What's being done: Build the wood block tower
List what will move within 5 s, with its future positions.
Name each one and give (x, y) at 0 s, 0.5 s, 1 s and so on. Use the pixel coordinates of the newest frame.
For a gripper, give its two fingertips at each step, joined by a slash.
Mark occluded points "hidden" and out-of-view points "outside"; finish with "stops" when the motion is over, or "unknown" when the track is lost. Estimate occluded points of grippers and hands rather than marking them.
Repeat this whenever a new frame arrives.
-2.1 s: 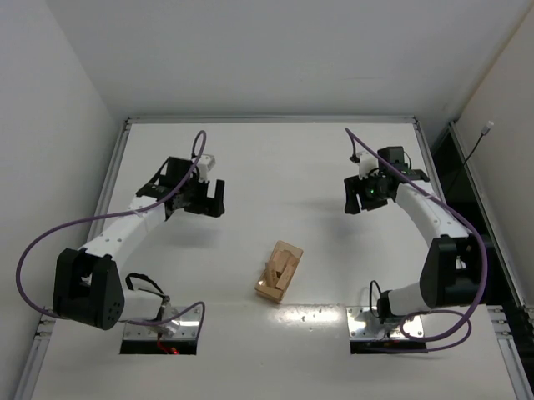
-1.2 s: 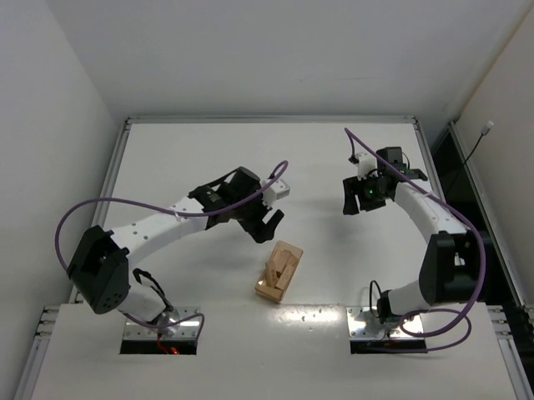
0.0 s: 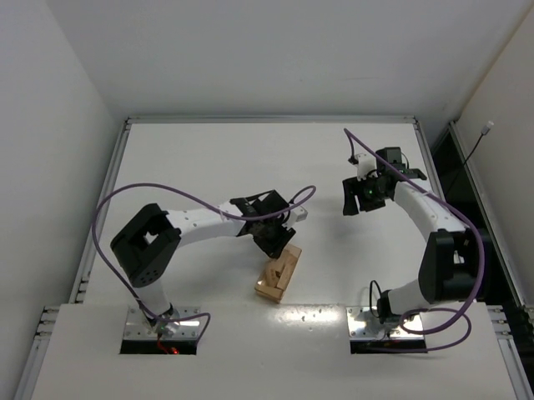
translucent amber plastic box: (279, 271) (271, 253) (260, 229) (247, 206) (243, 198) (249, 198) (255, 201) (259, 203) (257, 201) (237, 176) (199, 132)
wood block: (282, 262) hidden hidden (244, 200) (244, 199) (250, 199) (255, 201) hidden hidden hidden (292, 223)
wood block: (285, 277) (276, 259) (262, 235) (244, 208) (239, 199) (248, 204) (266, 218) stops
wood block: (276, 277) (267, 260) (254, 235) hidden hidden hidden hidden hidden (260, 237) hidden (260, 237)
wood block with dark lettering: (271, 274) (263, 256) (251, 232) hidden hidden hidden hidden (248, 208) hidden hidden (252, 243)
wood block: (269, 291) (259, 271) (247, 244) (235, 219) (233, 228) (243, 258) stops
wood block: (289, 265) hidden hidden hidden hidden hidden hidden hidden hidden hidden (290, 238)
wood block: (275, 285) (266, 266) (254, 240) hidden hidden hidden (304, 262) stops
robot's left gripper: (274, 251)/(279, 257) (281, 244)/(281, 244) (266, 206)/(266, 206) (258, 184)/(258, 184) (258, 193)/(258, 193) (271, 183)/(271, 183) (281, 197)/(281, 197) (272, 185)/(272, 185) (277, 183)/(277, 183) (261, 170)/(261, 170) (191, 109)/(191, 109)
robot's right gripper: (344, 212)/(357, 209) (344, 214)/(356, 210) (343, 214)/(355, 211) (346, 211)/(359, 208) (361, 204)/(375, 203) (366, 207)/(381, 206) (368, 207)/(382, 207) (367, 210)/(381, 210) stops

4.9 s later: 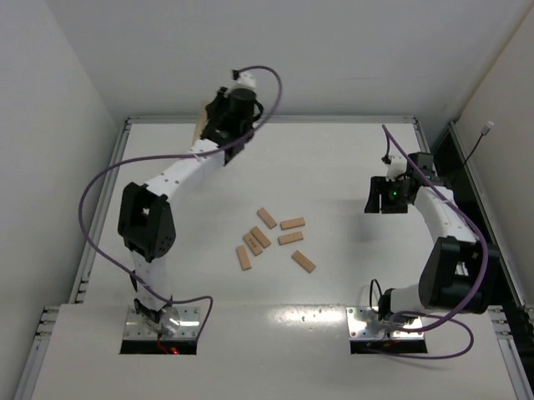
translucent amber plastic box: (206, 126) (177, 148) (158, 163) (153, 167) stops
robot's left gripper: (212, 108)/(212, 108) (171, 125)/(171, 125) (146, 146)/(147, 146) (150, 158)/(162, 157) (136, 109)/(152, 108) (220, 195)/(241, 205) (204, 188)/(228, 195) (197, 182)/(221, 186) (190, 182)/(214, 185) (188, 182)/(212, 184) (186, 180)/(211, 181)
robot's right gripper: (366, 210)/(378, 210) (363, 212)/(375, 212) (362, 213)/(374, 214) (361, 213)/(373, 214) (360, 213)/(371, 214) (337, 217)/(352, 209) (309, 222)/(312, 204) (307, 217)/(307, 208) (296, 228)/(294, 220) (291, 227)/(289, 219) (290, 227)/(289, 223)

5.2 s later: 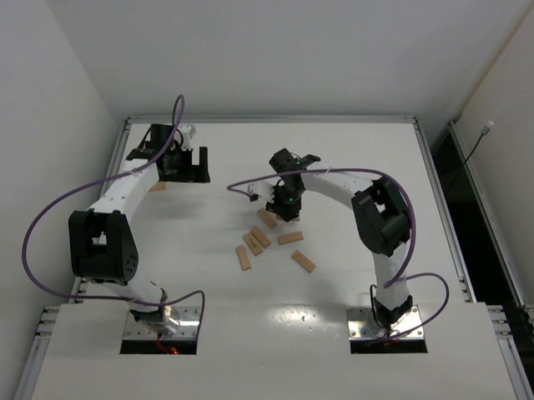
wood block: (289, 217) (290, 216) (290, 214) (283, 209) stops
robot's left gripper: (184, 179)/(209, 180) (176, 177)/(203, 176) (177, 179)/(203, 178) (177, 182)/(203, 180) (177, 182)/(203, 181) (179, 185)/(205, 184) (234, 191)/(251, 208) (242, 220)/(258, 227) (252, 210)/(271, 212) (255, 214)/(271, 215) (257, 214)/(273, 215)
robot's right gripper: (285, 219)/(285, 215) (286, 214)/(289, 213) (286, 212)/(290, 212) (279, 209)/(283, 209) (274, 208)/(280, 208) (266, 199)/(283, 198) (301, 171)/(320, 157) (342, 187)/(363, 181) (344, 190)/(365, 185) (345, 192)/(364, 188) (344, 194)/(363, 191)

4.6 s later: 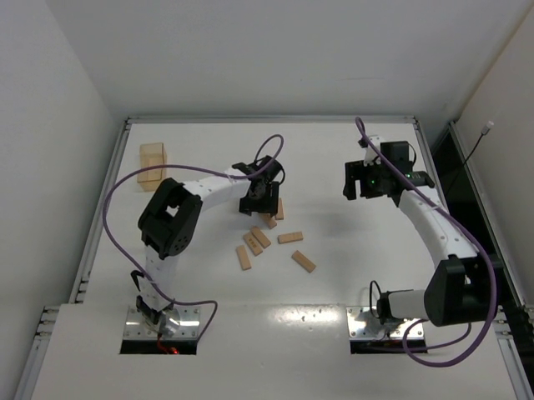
wood block: (267, 218) (258, 220) (250, 221) (250, 215) (246, 208) (241, 203) (240, 203) (239, 203) (239, 206) (243, 209) (262, 207)
robot's left gripper: (255, 215)/(271, 216) (257, 214)/(273, 215) (237, 224)/(251, 224) (249, 220)/(250, 220) (243, 199)/(244, 199) (234, 200)/(246, 197) (228, 202)/(243, 203) (232, 203)/(245, 204) (240, 208)/(244, 208) (244, 214)/(248, 214) (264, 213)/(268, 213)
robot's right gripper: (345, 192)/(364, 188) (343, 195)/(363, 192) (342, 197)/(361, 194) (341, 197)/(360, 194) (340, 197)/(358, 194) (338, 199)/(356, 196) stops

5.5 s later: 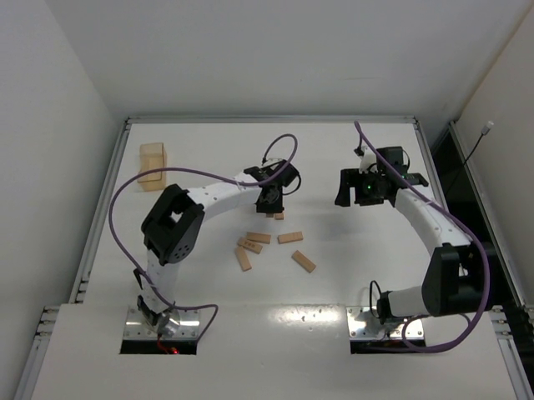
robot's left gripper: (270, 212)/(274, 212) (276, 210)/(280, 210) (280, 213)/(285, 213) (280, 214)/(284, 214) (274, 214)/(291, 214) (280, 211)/(286, 211) (275, 207)/(280, 207) (264, 205)/(280, 205) (262, 206)/(283, 210) (274, 186)/(288, 199) (260, 234)/(260, 234)

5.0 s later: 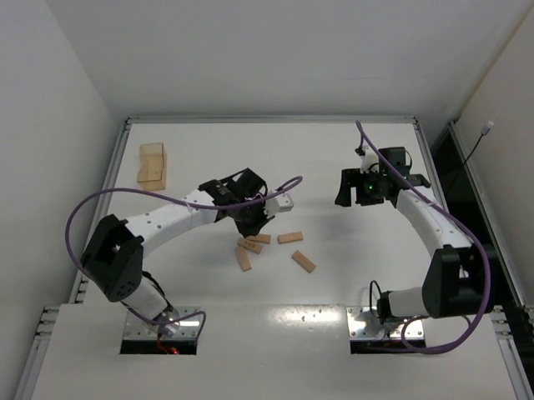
wood block: (290, 238) (290, 238) (290, 238) (290, 238) (290, 238) (290, 238) (290, 238) (290, 238) (290, 236) (290, 226) (289, 212)
robot's left gripper: (259, 234)/(259, 234) (264, 234)/(264, 234) (271, 230)/(271, 231) (270, 217)/(272, 222) (270, 213)/(272, 219) (265, 227)/(265, 227) (221, 197)/(231, 203) (193, 189)/(209, 188) (195, 188)/(209, 186) (192, 187)/(205, 185) (186, 187)/(207, 184)
robot's right gripper: (336, 202)/(354, 200) (336, 202)/(354, 199) (336, 202)/(354, 199) (336, 202)/(354, 200) (336, 202)/(354, 200) (336, 202)/(354, 200) (303, 217)/(310, 206) (294, 244)/(293, 230) (289, 243)/(288, 231) (288, 235)/(288, 231) (282, 197)/(286, 195)

